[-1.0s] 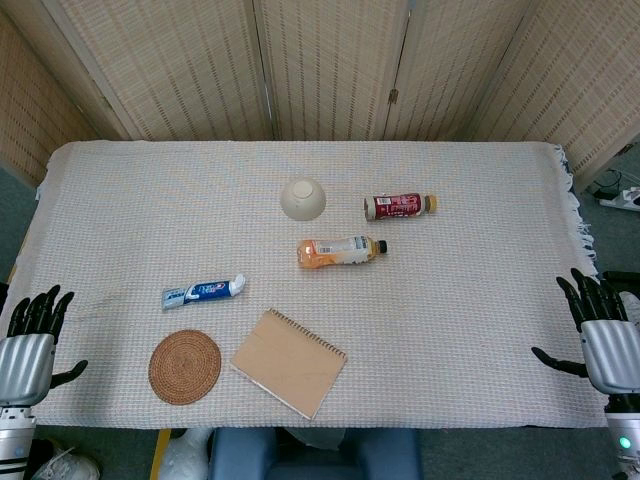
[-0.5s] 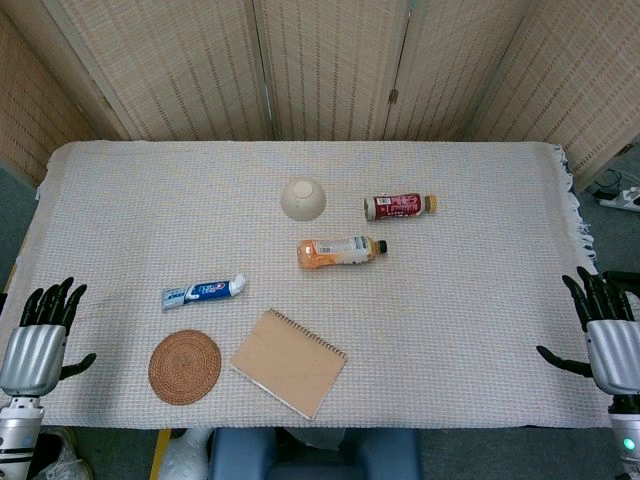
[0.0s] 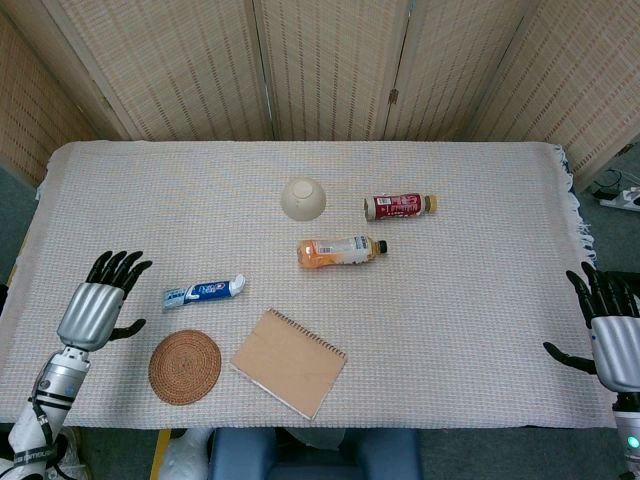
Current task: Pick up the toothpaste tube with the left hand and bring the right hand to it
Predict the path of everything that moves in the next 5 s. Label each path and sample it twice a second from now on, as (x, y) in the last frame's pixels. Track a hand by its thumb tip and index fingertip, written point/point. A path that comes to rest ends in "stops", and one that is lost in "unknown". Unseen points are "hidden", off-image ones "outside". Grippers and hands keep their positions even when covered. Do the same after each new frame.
blue and white toothpaste tube: (203, 292) (203, 292) (203, 292) (199, 288) (199, 288) (199, 286) (204, 286) (224, 286) (265, 304) (296, 308) (305, 307)
left robot hand: (144, 321)/(151, 263) (190, 302)/(199, 255) (202, 305)/(212, 263) (193, 298)/(201, 261) (199, 299)/(205, 271) (197, 296)/(201, 276) (202, 295)/(203, 277) (222, 294)/(225, 276) (259, 313)/(264, 294) (288, 316)/(293, 298) (299, 316)/(304, 298)
right robot hand: (544, 344)/(567, 272) (550, 345)/(571, 272) (553, 344)/(573, 271) (553, 345)/(572, 273) (554, 346)/(574, 274) (556, 346)/(576, 274) (550, 346)/(569, 273) (504, 339)/(507, 265) (427, 334)/(406, 285) (375, 335)/(350, 297) (361, 332)/(336, 296)

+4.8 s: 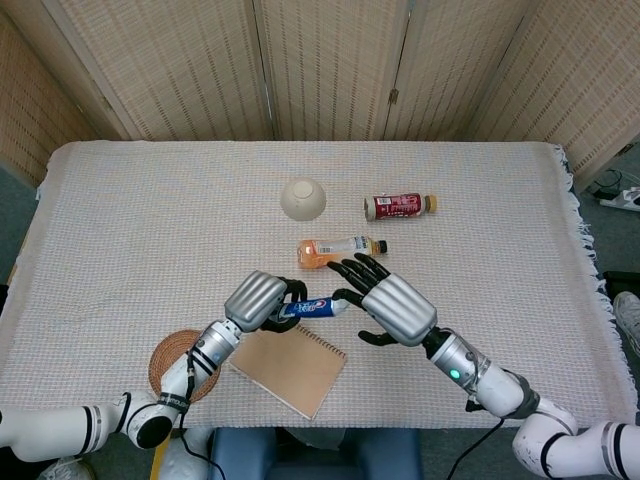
blue and white toothpaste tube: (304, 309) (306, 305) (308, 304) (310, 304) (311, 305) (310, 303) (309, 301) (306, 300) (306, 299) (292, 296) (272, 292)
left robot hand: (298, 318)/(303, 299) (301, 314)/(305, 296) (302, 313)/(306, 295) (305, 313)/(309, 295) (308, 314)/(311, 296) (309, 312)/(312, 294) (308, 310)/(311, 292) (306, 309)/(309, 289) (306, 308)/(309, 288) (290, 305)/(293, 285) (237, 301)/(238, 274)
right robot hand: (359, 334)/(333, 298) (365, 329)/(341, 292) (370, 327)/(347, 286) (359, 334)/(340, 276) (329, 346)/(315, 265) (316, 340)/(304, 260) (307, 332)/(298, 253) (300, 324)/(294, 243) (307, 322)/(297, 241) (330, 316)/(321, 231) (391, 319)/(389, 238)

